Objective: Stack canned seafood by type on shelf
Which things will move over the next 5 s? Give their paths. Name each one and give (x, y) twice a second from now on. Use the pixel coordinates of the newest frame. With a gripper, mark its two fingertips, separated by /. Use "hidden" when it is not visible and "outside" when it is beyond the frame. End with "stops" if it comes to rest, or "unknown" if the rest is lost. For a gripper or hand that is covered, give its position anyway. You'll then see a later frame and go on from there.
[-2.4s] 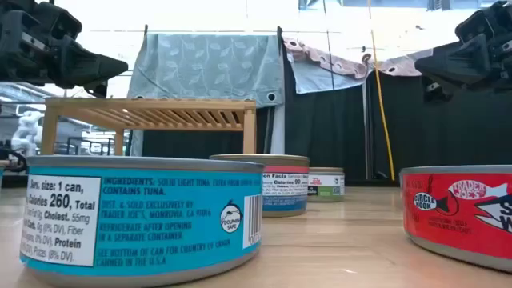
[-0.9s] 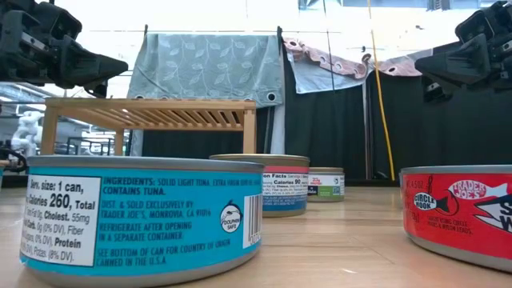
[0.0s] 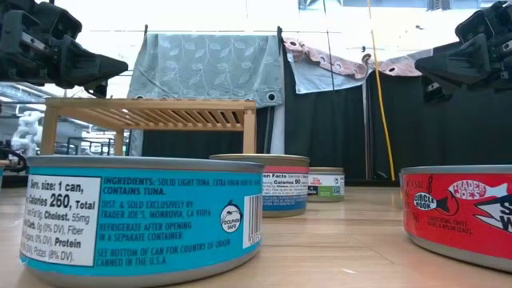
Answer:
robot's left gripper: (125, 68)/(125, 68) (125, 68)/(125, 68) (125, 68)/(125, 68) (125, 68)/(125, 68) (126, 69)/(126, 69) (126, 69)/(126, 69) (126, 69)/(126, 69) (127, 58)/(127, 58) (124, 6)/(124, 6) outside outside
robot's right gripper: (415, 65)/(415, 65) (415, 65)/(415, 65) (415, 65)/(415, 65) (415, 65)/(415, 65) (415, 65)/(415, 65) (415, 64)/(415, 64) (415, 64)/(415, 64) (408, 75)/(408, 75) (398, 29)/(398, 29) (379, 15)/(379, 15) (354, 55)/(354, 55)

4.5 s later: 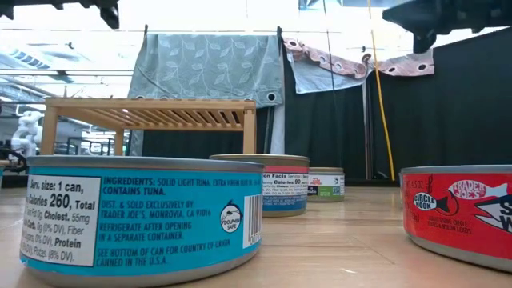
blue and pink seafood can: (322, 180) (322, 180) (324, 179) (330, 176) (336, 172) (342, 169) (346, 170) (345, 170) (343, 170) (343, 170) (347, 170)
robot's left gripper: outside outside (194, 0)/(194, 0) (195, 4)/(195, 4) (201, 15)/(201, 15) (204, 24)/(204, 23) (205, 23)/(205, 22) (204, 27)/(205, 26) stops
robot's right gripper: (379, 15)/(379, 15) (354, 55)/(354, 55) (336, 121)/(336, 121) (340, 162)/(340, 162) (339, 173)/(339, 173) (363, 190)/(363, 190) (350, 125)/(350, 125) (337, 136)/(327, 134) (352, 154)/(331, 150) (346, 160)/(323, 154) (353, 169)/(333, 165)

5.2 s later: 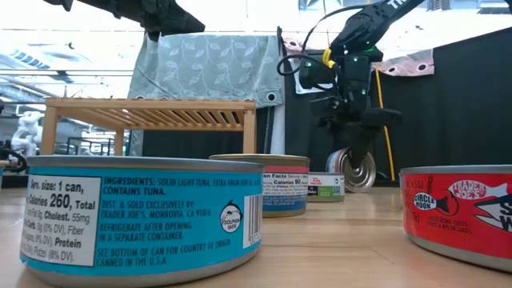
blue and pink seafood can: (351, 170) (353, 134) (305, 53) hidden hidden hidden hidden hidden hidden hidden (139, 54)
robot's left gripper: (204, 29)/(204, 28) (206, 5)/(206, 4) outside outside outside outside outside outside outside (142, 11)/outside (132, 60)/(139, 50)
robot's right gripper: (353, 167)/(340, 165) (350, 124)/(340, 131) (301, 34)/(296, 58) outside/(248, 5) outside outside outside outside outside outside/(255, 26) outside/(251, 13)

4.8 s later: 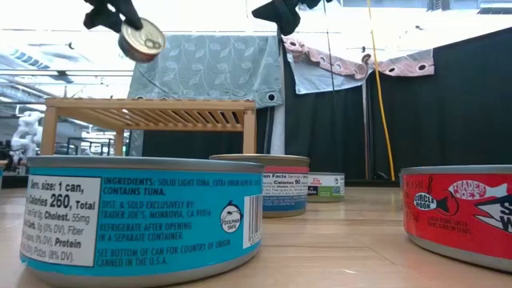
blue and pink seafood can: (142, 41) (135, 73) (138, 82) (163, 48) (162, 50) (143, 66) (119, 86) (112, 93) (112, 94) (117, 94) (120, 94)
robot's left gripper: (133, 40)/(139, 29) (126, 81)/(135, 73) (131, 80)/(139, 70) (153, 49)/(159, 35) (153, 55)/(157, 38) (131, 73)/(140, 59) (104, 89)/(117, 76) (92, 92)/(112, 79) (90, 83)/(113, 72) (95, 87)/(103, 83) (105, 60)/(108, 57)
robot's right gripper: outside/(251, 14) outside/(257, 21) (280, 13)/(264, 43) (279, 12)/(263, 42) (271, 6)/(256, 34) (271, 11)/(256, 38) (273, 14)/(258, 40) stops

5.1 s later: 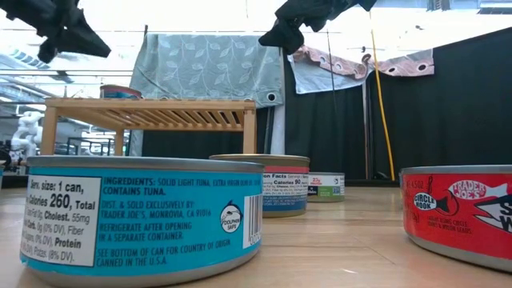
robot's left gripper: (108, 57)/(109, 54) (100, 101)/(103, 100) (104, 102)/(108, 101) (106, 83)/(109, 81) outside outside outside (126, 3)/outside (111, 37)/(104, 31) (134, 87)/(126, 84) (154, 96)/(148, 94)
robot's right gripper: (274, 16)/(259, 41) (274, 16)/(258, 40) (274, 23)/(259, 46) (278, 22)/(264, 49) (299, 24)/(284, 56) (337, 28)/(320, 64) (381, 47)/(365, 75) (442, 144)/(439, 155) (330, 57)/(325, 93) (288, 92)/(288, 121) (321, 152)/(321, 152)

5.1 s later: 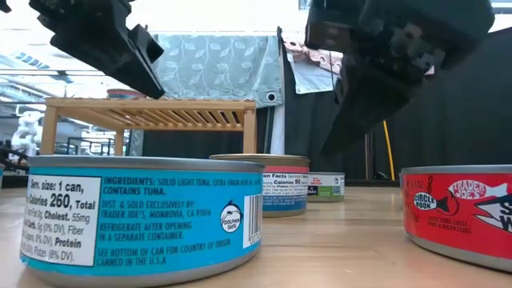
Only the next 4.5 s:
blue and pink seafood can: (259, 186) (256, 186) (249, 185) (262, 176) (297, 162) (296, 162) (294, 162) (277, 163) stops
robot's left gripper: (162, 97)/(158, 95) (189, 136)/(185, 137) (190, 137)/(187, 138) (193, 134)/(189, 134) (206, 53)/(200, 51) (252, 22)/(223, 35) (261, 68)/(226, 99) (267, 82)/(239, 97) (275, 105)/(243, 113) (280, 131)/(246, 148)
robot's right gripper: (325, 157)/(325, 158) (296, 143)/(296, 143) (300, 147)/(300, 147) (308, 186)/(308, 186) (338, 200)/(338, 200) (331, 144)/(331, 144) (301, 131)/(301, 131) (293, 122)/(293, 122) (351, 93)/(351, 93) (366, 81)/(366, 81)

